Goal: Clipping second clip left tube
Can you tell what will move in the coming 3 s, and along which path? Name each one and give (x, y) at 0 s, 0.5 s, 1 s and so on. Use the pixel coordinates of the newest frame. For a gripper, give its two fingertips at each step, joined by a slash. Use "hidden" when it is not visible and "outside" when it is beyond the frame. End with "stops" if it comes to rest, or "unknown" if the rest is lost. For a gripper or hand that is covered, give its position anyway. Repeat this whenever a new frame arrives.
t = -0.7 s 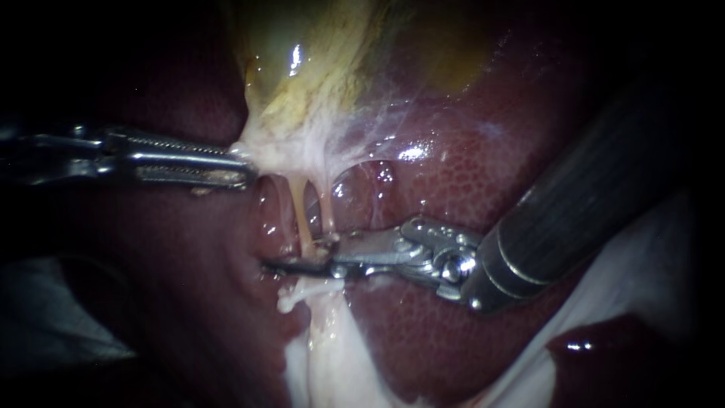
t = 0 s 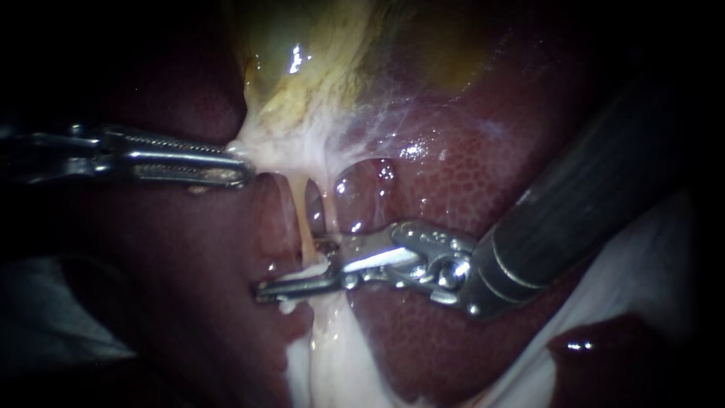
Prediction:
white surgical clip: (306, 267) (323, 257) (341, 265) (340, 276) (327, 281) (313, 283) (299, 285)
right gripper: (256, 295)/(290, 250) (279, 290)/(301, 238) (302, 302)/(308, 249) (302, 318)/(298, 262) (288, 322)/(283, 267) (272, 324)/(266, 270) (256, 326)/(250, 273)

